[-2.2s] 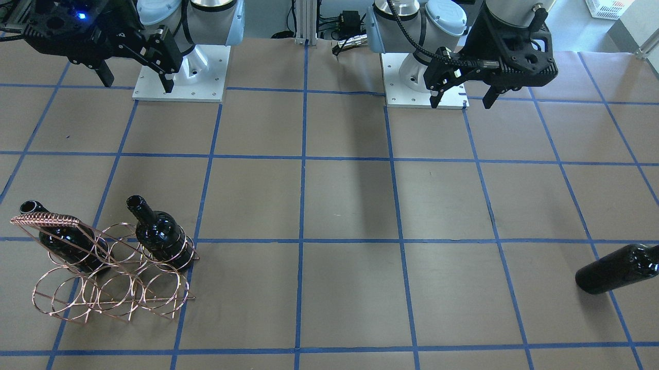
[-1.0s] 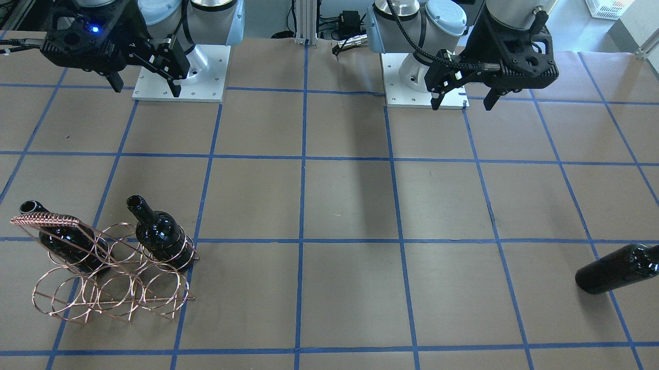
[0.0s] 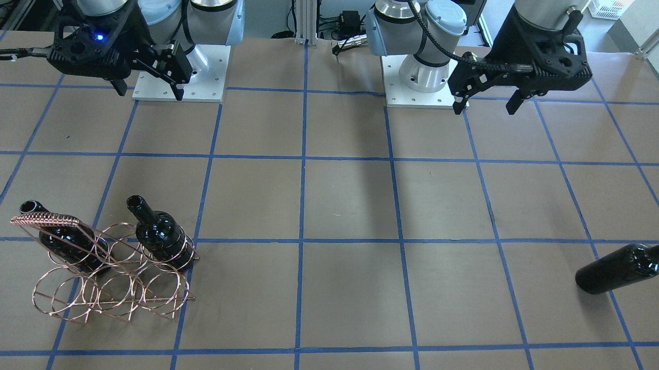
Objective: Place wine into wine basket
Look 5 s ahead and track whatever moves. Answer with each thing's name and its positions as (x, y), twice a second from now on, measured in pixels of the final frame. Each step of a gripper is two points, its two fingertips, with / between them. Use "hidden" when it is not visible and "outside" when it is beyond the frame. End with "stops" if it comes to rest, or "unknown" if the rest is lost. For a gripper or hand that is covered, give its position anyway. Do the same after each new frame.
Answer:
robot's left gripper: (507, 112)/(458, 112) (551, 122)/(503, 123) (640, 137)/(588, 140) outside/(651, 170) outside outside outside outside/(657, 254) outside/(650, 253) outside/(648, 250) outside/(649, 251)
robot's right gripper: (179, 99)/(127, 94) (178, 102)/(125, 96) (174, 86)/(118, 81) (174, 78)/(119, 73) (184, 80)/(130, 77) (181, 88)/(126, 85) (172, 102)/(115, 100) (162, 117)/(101, 114) stops

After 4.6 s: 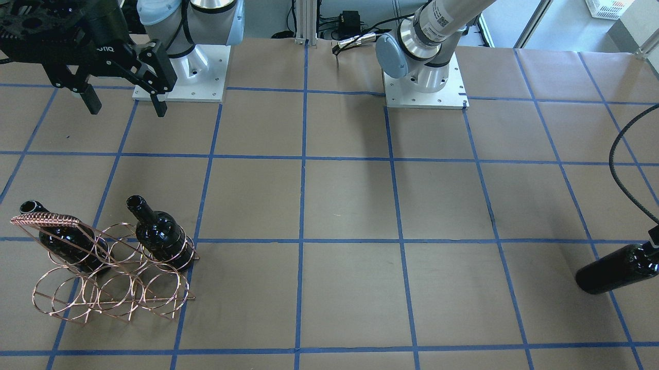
dark wine bottle: (622, 267) (622, 267) (617, 265) (612, 263) (607, 261) (547, 245) (473, 226) (399, 207) (372, 197) (366, 192) (359, 186)
robot's left gripper: outside/(648, 250) outside/(650, 252) outside/(654, 254) outside outside/(644, 242) (566, 229)/(549, 230) (463, 199)/(447, 200) (403, 180)/(388, 180) (388, 173)/(373, 173) (380, 170)/(365, 170) (375, 168)/(360, 168)
robot's right gripper: (161, 116)/(100, 113) (162, 116)/(101, 112) (162, 115)/(101, 111) (162, 114)/(101, 111) (163, 114)/(102, 111) (164, 113)/(103, 110) (167, 113)/(107, 111) (174, 120)/(115, 118) (163, 118)/(103, 113) (159, 119)/(100, 110) (160, 125)/(101, 116)

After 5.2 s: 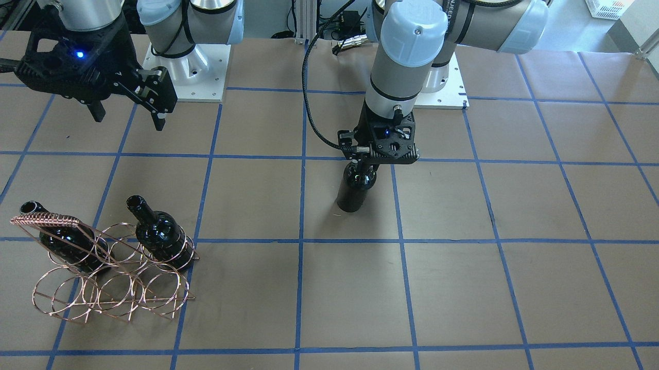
dark wine bottle: (356, 184) (355, 180) (355, 177) (356, 174) (357, 173) (357, 173) (357, 173) (357, 173) (357, 173) (357, 172) (343, 171)
robot's left gripper: (374, 167)/(359, 167) (374, 163)/(359, 163) (384, 160)/(351, 159) (404, 147)/(358, 147) (492, 143)/(440, 144) (529, 142)/(478, 147) (526, 126)/(476, 130) (525, 121)/(475, 126) stops
robot's right gripper: (160, 128)/(103, 119) (167, 131)/(109, 123) (168, 131)/(110, 123) (191, 137)/(135, 128) (282, 139)/(232, 132) (362, 127)/(317, 121) (388, 141)/(345, 137) (382, 148)/(340, 145) (378, 154)/(340, 151) (368, 156)/(350, 155) (365, 156)/(350, 155)

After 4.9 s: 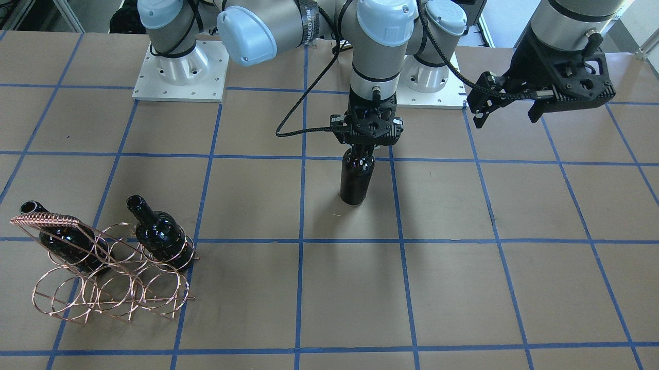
dark wine bottle: (357, 172) (275, 167) (192, 163) (129, 166) (88, 179) (85, 191) (91, 203) (98, 214) (104, 225) (109, 233) (113, 237)
robot's left gripper: (529, 118)/(479, 124) (528, 118)/(478, 124) (528, 116)/(479, 122) (528, 116)/(479, 122) (528, 114)/(479, 121) (526, 113)/(477, 119) (519, 111)/(470, 116) (486, 109)/(436, 109) (472, 113)/(423, 111) (468, 119)/(418, 115) (470, 121)/(420, 117)
robot's right gripper: (366, 156)/(352, 155) (315, 150)/(299, 149) (198, 143)/(180, 142) (104, 135)/(84, 135) (64, 147)/(42, 147) (59, 182)/(36, 183) (63, 196)/(40, 197) (72, 198)/(50, 199) (79, 209)/(58, 211) (88, 230)/(68, 232) (93, 221)/(52, 224)

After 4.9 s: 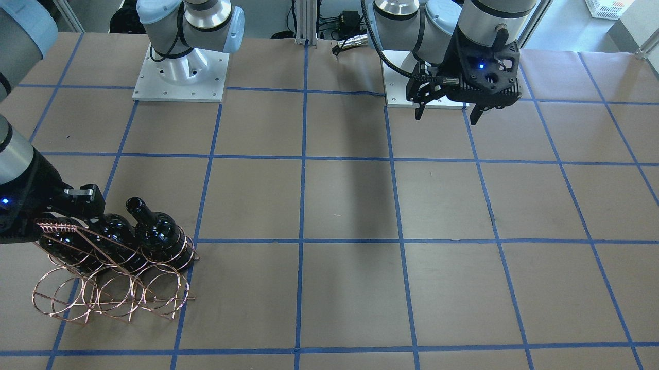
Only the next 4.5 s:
robot's right gripper: (90, 226)/(62, 228) (93, 145)/(29, 145) (148, 101)/(88, 96) (175, 112)/(117, 107) (177, 114)/(118, 110) (176, 117)/(118, 114) (176, 122)/(117, 120) (175, 125)/(116, 122) (176, 128)/(117, 125) (175, 131)/(117, 128)

